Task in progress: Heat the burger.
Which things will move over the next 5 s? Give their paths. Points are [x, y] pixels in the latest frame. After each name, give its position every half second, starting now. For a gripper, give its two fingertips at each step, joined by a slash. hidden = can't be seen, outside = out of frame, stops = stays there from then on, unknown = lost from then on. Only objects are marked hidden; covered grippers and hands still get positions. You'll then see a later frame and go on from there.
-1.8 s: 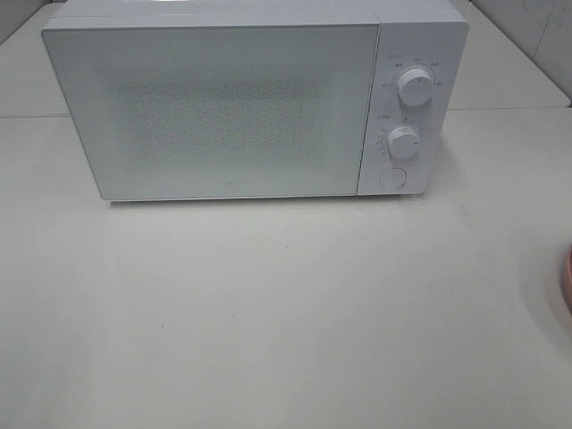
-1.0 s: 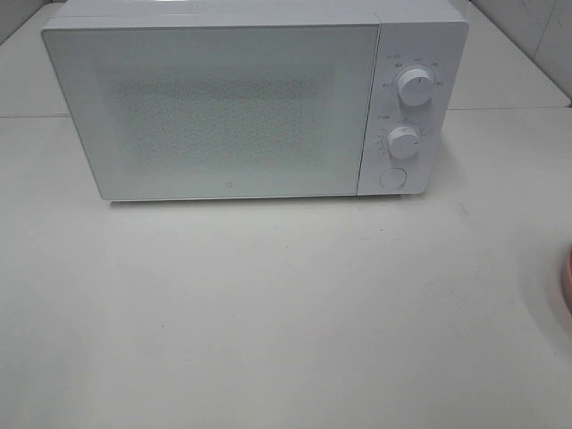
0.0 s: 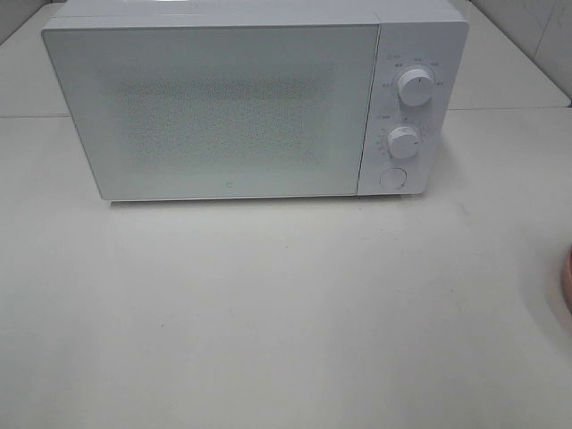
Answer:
black robot gripper: outside outside [538, 80]/[544, 71] [522, 96]/[529, 87] [480, 125]/[489, 118] [434, 161]/[442, 154] [418, 186]/[427, 180] [421, 188]/[429, 180] [429, 206]/[433, 198] [433, 223]/[435, 215] [420, 220]/[422, 212]

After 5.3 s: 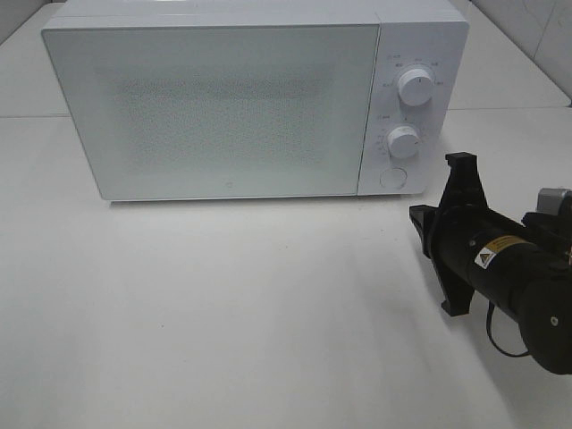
white microwave door: [222, 113] [222, 113] [222, 113] [222, 113] [222, 113] [215, 129] [187, 168] [151, 194] [139, 202] stops
black robot gripper: [411, 215]/[413, 207] [406, 198]/[408, 192] [400, 189]/[402, 183] [394, 181]/[394, 175] [388, 179]/[389, 173] [385, 179]/[386, 173] [382, 180]/[383, 173] [383, 179]/[384, 173] [375, 169]/[376, 162] [376, 183]/[378, 177] [408, 206]/[414, 199]

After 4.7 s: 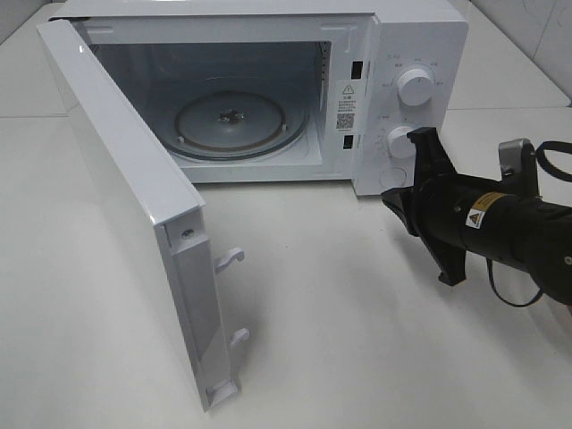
black robot gripper: [382, 199]/[384, 193] [425, 210]/[433, 203] [468, 221]/[482, 213] [507, 235]/[526, 226] [533, 263]/[548, 253] [558, 290]/[570, 281] [551, 302]/[568, 293] [545, 313]/[564, 304] [533, 330]/[561, 324] [550, 326]/[567, 309] [566, 315]/[570, 293]

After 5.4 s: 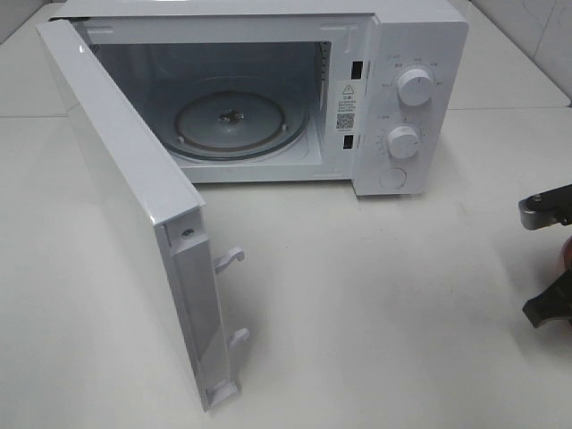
pink plate: [568, 275] hidden hidden hidden [557, 279] [541, 280] [503, 254] [456, 245] [429, 243] [407, 240] [385, 222]
burger with lettuce and cheese: hidden hidden hidden hidden [565, 238] [541, 233] [479, 223] [415, 217] [385, 218] [364, 219] [344, 202]
black robot gripper: [568, 311]/[570, 295] [565, 313]/[570, 300] [563, 315]/[570, 302] [565, 316]/[570, 303] [564, 311]/[570, 298] [562, 289]/[568, 275] [543, 240]/[548, 224] [491, 229]/[495, 213] [468, 220]/[470, 205] [452, 211]/[453, 196] [438, 189]/[437, 174]

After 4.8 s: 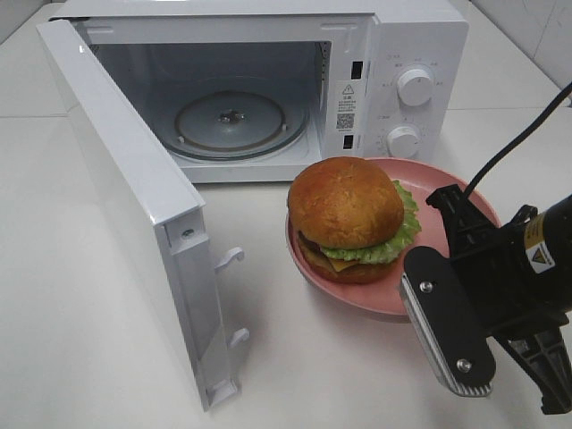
pink plate: [394, 239] [372, 198] [351, 187] [314, 182] [277, 160] [252, 140] [241, 133] [242, 130] [246, 125] stops
burger with lettuce and cheese: [351, 220] [333, 176] [314, 166] [276, 164] [241, 143] [222, 122] [214, 113] [215, 108] [218, 100] stops
black robot gripper: [443, 206]/[442, 190] [431, 164]/[429, 150] [411, 154]/[409, 140] [366, 151]/[364, 137] [321, 130]/[319, 118] [291, 108]/[289, 97] [274, 101]/[273, 90] [269, 103]/[269, 93] [267, 107]/[267, 97] [266, 112]/[266, 101] [265, 144]/[269, 97]

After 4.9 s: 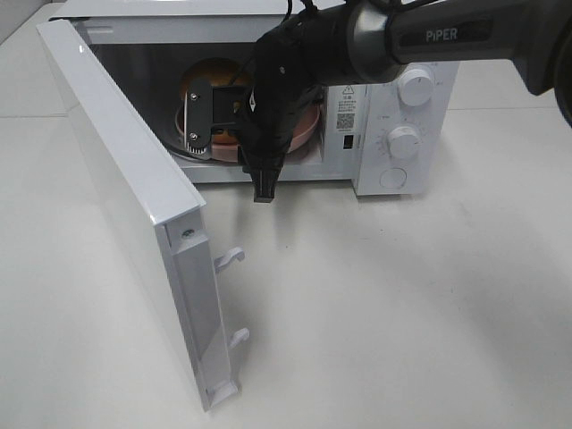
black robot gripper: [264, 139]/[267, 97] [268, 161]/[274, 95] [273, 182]/[281, 93] [296, 200]/[308, 82] [335, 214]/[362, 79] [412, 220]/[447, 105] [496, 232]/[536, 135] outside outside outside outside

